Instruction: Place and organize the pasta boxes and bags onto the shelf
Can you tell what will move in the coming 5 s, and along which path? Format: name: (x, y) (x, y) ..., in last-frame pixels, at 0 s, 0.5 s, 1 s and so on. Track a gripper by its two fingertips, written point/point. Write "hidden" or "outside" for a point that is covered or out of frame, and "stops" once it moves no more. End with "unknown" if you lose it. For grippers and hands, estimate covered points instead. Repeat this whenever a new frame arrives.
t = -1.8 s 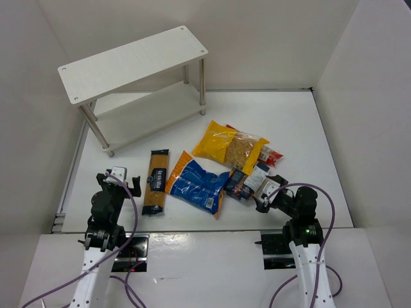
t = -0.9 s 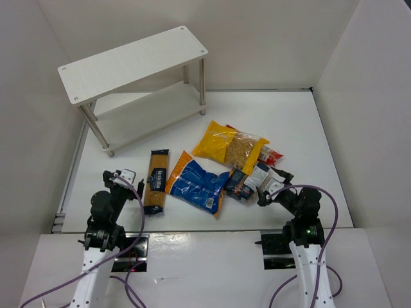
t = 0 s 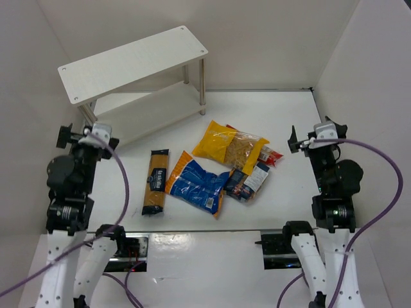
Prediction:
yellow pasta bag: (229, 146) (229, 146) (229, 146) (229, 146) (225, 146) (223, 146) (222, 146) (222, 146) (222, 146) (221, 146) (213, 146)
robot's left gripper: (74, 123)/(105, 131) (90, 138)/(116, 144) (101, 132)/(126, 133) (120, 140)/(142, 144) (121, 135)/(144, 142) (123, 136)/(145, 143) (126, 136)/(147, 145) (128, 137)/(149, 146) stops
robot's right gripper: (294, 125)/(325, 116) (277, 136)/(301, 127) (257, 142)/(278, 134) (254, 147)/(274, 140) (246, 154)/(262, 144) (244, 145)/(260, 134) (253, 147)/(266, 141) (248, 146)/(257, 142) (248, 146)/(254, 142) (245, 145)/(250, 142) (235, 147)/(235, 147)

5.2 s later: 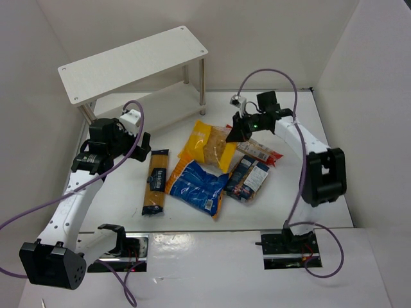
yellow pasta bag: (208, 146) (221, 143) (210, 132) (191, 102) (183, 103) (178, 109) (173, 118) (170, 119) (160, 115) (154, 116) (153, 116)
robot's left gripper: (130, 138)/(150, 148) (130, 138)/(150, 149) (122, 137)/(143, 147) (109, 137)/(132, 144) (110, 137)/(132, 145) (137, 141)/(149, 157) (144, 135)/(152, 154) (143, 124)/(153, 142) (144, 126)/(153, 144) stops
robot's right gripper: (227, 139)/(227, 139) (220, 127)/(221, 126) (209, 114)/(209, 113) (192, 86)/(193, 85) (183, 81)/(183, 80) (178, 92)/(178, 90) (171, 99)/(171, 98) (165, 98)/(164, 98) (158, 94)/(158, 93) (146, 100)/(146, 99) (146, 98)/(145, 97)

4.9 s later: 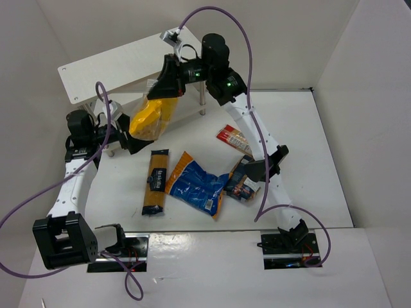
yellow pasta bag: (153, 114) (153, 122) (152, 122) (151, 122) (141, 121) (137, 124) (133, 117) (128, 108) (126, 104) (128, 109) (132, 114)
robot's left gripper: (145, 124)/(153, 139) (151, 134)/(155, 153) (151, 134)/(155, 153) (152, 136)/(152, 137) (135, 133)/(135, 134) (125, 138)/(125, 138) (120, 131)/(120, 131) (111, 120)/(111, 120) (104, 113)/(105, 114) (104, 118)/(104, 118) (105, 120)/(105, 121)
robot's right gripper: (146, 97)/(145, 97) (144, 100)/(144, 100) (143, 102)/(142, 101) (141, 103)/(141, 102) (143, 101)/(143, 100) (148, 105)/(148, 104) (150, 99)/(150, 98) (149, 92)/(150, 90) (144, 92)/(148, 81) (145, 93)/(158, 72) (178, 71)/(195, 47)

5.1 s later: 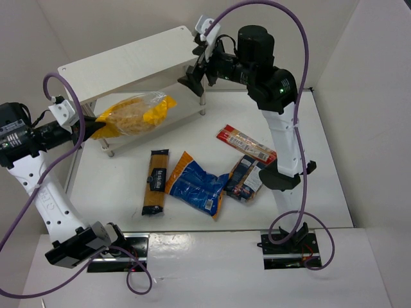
yellow pasta bag: (134, 116) (129, 113) (116, 100) (99, 86) (93, 72) (100, 62) (108, 46) (103, 41) (108, 47) (113, 51) (121, 57)
robot's left gripper: (104, 120)/(105, 121) (101, 120)/(101, 121) (84, 106)/(85, 106) (69, 85)/(69, 86) (63, 68)/(63, 69) (66, 63)/(67, 64) (86, 37)/(86, 37) (79, 31)/(80, 31) (92, 37)/(92, 37) (102, 43)/(102, 43) (113, 61)/(120, 62)
robot's right gripper: (178, 80)/(191, 53) (171, 118)/(171, 85) (172, 118)/(173, 87) (173, 127)/(175, 99) (173, 127)/(175, 99) (171, 128)/(174, 101) (170, 130)/(172, 103) stops

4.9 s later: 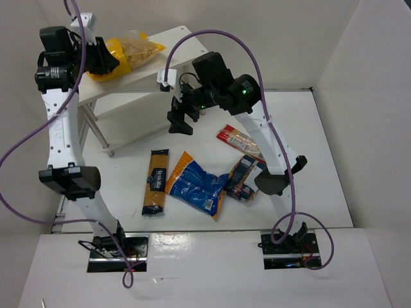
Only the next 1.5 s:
robot's left gripper: (113, 61)/(120, 62) (105, 68)/(128, 71) (88, 75)/(117, 85) (123, 135)/(141, 148)
robot's right gripper: (169, 132)/(171, 107) (170, 133)/(173, 108) (191, 126)/(201, 100) (246, 140)/(266, 127)

